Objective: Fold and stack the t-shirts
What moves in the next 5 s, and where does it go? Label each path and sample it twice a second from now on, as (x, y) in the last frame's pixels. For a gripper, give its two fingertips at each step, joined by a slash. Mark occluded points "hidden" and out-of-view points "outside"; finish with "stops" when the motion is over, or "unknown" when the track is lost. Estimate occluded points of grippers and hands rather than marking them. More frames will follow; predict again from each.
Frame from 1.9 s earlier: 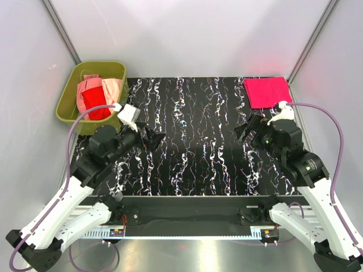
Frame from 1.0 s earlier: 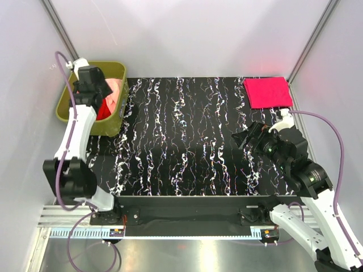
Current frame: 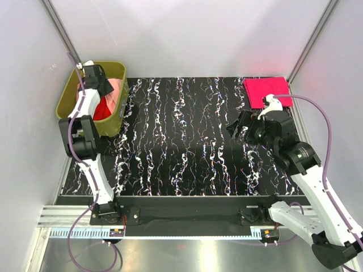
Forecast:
salmon pink t-shirt: (112, 92) (154, 112) (196, 132) (210, 139) (210, 139) (210, 100) (209, 109) (205, 133) (203, 137) stops
robot's left gripper: (103, 93)/(109, 89) (119, 57)/(119, 57) (161, 83)/(167, 83) (184, 141)/(193, 141) (199, 155)/(203, 155) (194, 75)/(194, 75) (181, 110)/(181, 110) (177, 118)/(181, 117) (177, 136)/(188, 139) (181, 151)/(190, 155) (182, 154)/(189, 159)
robot's right gripper: (228, 128)/(246, 131) (229, 129)/(247, 132) (233, 129)/(251, 133) (224, 137)/(240, 141) (237, 151)/(246, 155) (246, 81)/(246, 81) (243, 103)/(243, 103) (232, 118)/(232, 118) (231, 117)/(231, 117) (231, 121)/(231, 121) (231, 120)/(231, 120)

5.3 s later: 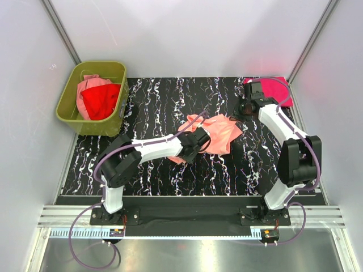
salmon pink t-shirt: (203, 137) (212, 131) (209, 125) (208, 123) (188, 131) (181, 135) (181, 136) (181, 136) (181, 136) (183, 131) (186, 120)
robot's left gripper: (184, 156)/(187, 158) (184, 135)/(184, 135) (131, 93)/(131, 93) (130, 100)/(130, 100) (126, 107)/(126, 107) (137, 114)/(137, 114) (140, 118)/(140, 118) (140, 120)/(140, 120) (140, 119)/(140, 119) (139, 109)/(139, 109) (104, 71)/(104, 71)
robot's right gripper: (231, 119)/(231, 119) (235, 115)/(235, 115) (275, 84)/(275, 84) (255, 80)/(255, 80) (220, 92)/(226, 94) (237, 127)/(243, 132) (222, 142)/(227, 147) (218, 144)/(221, 147) (219, 145)/(221, 147) (225, 137)/(225, 137) (308, 92)/(308, 92)

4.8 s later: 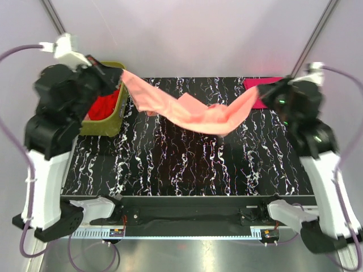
salmon pink t-shirt: (189, 109) (182, 134) (206, 158) (183, 92) (165, 119) (186, 159) (199, 159) (200, 136) (200, 137) (200, 139) (201, 141)
robot's left gripper: (121, 68)/(121, 68) (97, 86)/(97, 86) (137, 70)/(137, 70) (106, 36)/(106, 36) (38, 66)/(38, 66) (83, 34)/(83, 34) (152, 85)/(152, 85) (149, 79)/(149, 79) (146, 87)/(146, 87) (145, 96)/(145, 96) (144, 114)/(144, 114)
robot's right gripper: (259, 86)/(259, 86) (329, 114)/(329, 114) (276, 87)/(276, 87) (289, 52)/(289, 52) (358, 107)/(358, 107) (319, 76)/(319, 76) (266, 100)/(266, 100) (261, 90)/(261, 90) (268, 90)/(268, 90) (265, 101)/(265, 101) (269, 106)/(269, 106)

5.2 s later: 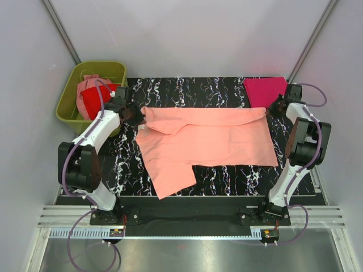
robot's left gripper: (145, 121)/(145, 121) (149, 125)/(149, 125) (146, 126)/(146, 126) (149, 132)/(149, 132) (148, 130)/(155, 127) (152, 134)/(158, 132) (152, 133)/(160, 131) (148, 138)/(156, 133) (150, 140)/(158, 136) (151, 140)/(159, 136) (153, 140)/(159, 137)
robot's right gripper: (267, 113)/(267, 113) (268, 118)/(268, 118) (271, 118)/(271, 118) (271, 119)/(271, 119) (269, 120)/(272, 122) (267, 125)/(268, 126) (268, 118)/(272, 122) (196, 118)/(202, 120) (179, 133)/(184, 134) (178, 136)/(182, 138) (177, 135)/(181, 137)

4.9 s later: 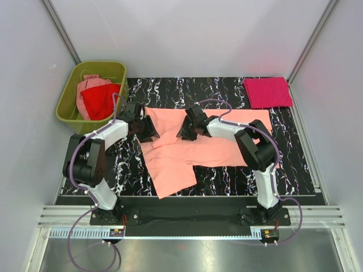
robot's left gripper: (153, 140)/(159, 137) (149, 141)/(157, 138) (150, 143)/(159, 139) (152, 143)/(159, 140) (156, 143)/(156, 143) (155, 135)/(155, 135) (160, 140)/(160, 140) (159, 144)/(159, 144) (155, 149)/(163, 146) (152, 121)/(160, 119) (148, 119)/(154, 118)
robot's right gripper: (178, 136)/(182, 138) (178, 135)/(179, 135) (178, 135)/(178, 135) (178, 135)/(178, 135) (178, 135)/(178, 135) (179, 130)/(179, 130) (183, 131)/(183, 131) (186, 136)/(186, 136) (188, 139)/(191, 139) (216, 123)/(219, 124) (250, 126)/(252, 127)

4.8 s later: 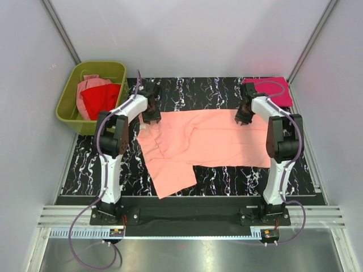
robot's left gripper: (150, 123)/(156, 122) (148, 112)/(156, 111) (155, 127)/(161, 125) (161, 131)/(165, 130) (161, 132)/(164, 131) (161, 130)/(161, 130) (157, 131)/(157, 131) (151, 127)/(160, 125) (156, 162)/(165, 164) (157, 190)/(164, 190) (158, 190)/(164, 189)
robot's right gripper: (239, 123)/(241, 124) (259, 127)/(262, 128) (257, 126)/(260, 128) (257, 127)/(260, 128) (257, 127)/(260, 128) (259, 127)/(261, 129) (260, 128)/(263, 129) (260, 121)/(264, 123) (256, 128)/(261, 132) (255, 137)/(260, 142) (255, 139)/(260, 143)

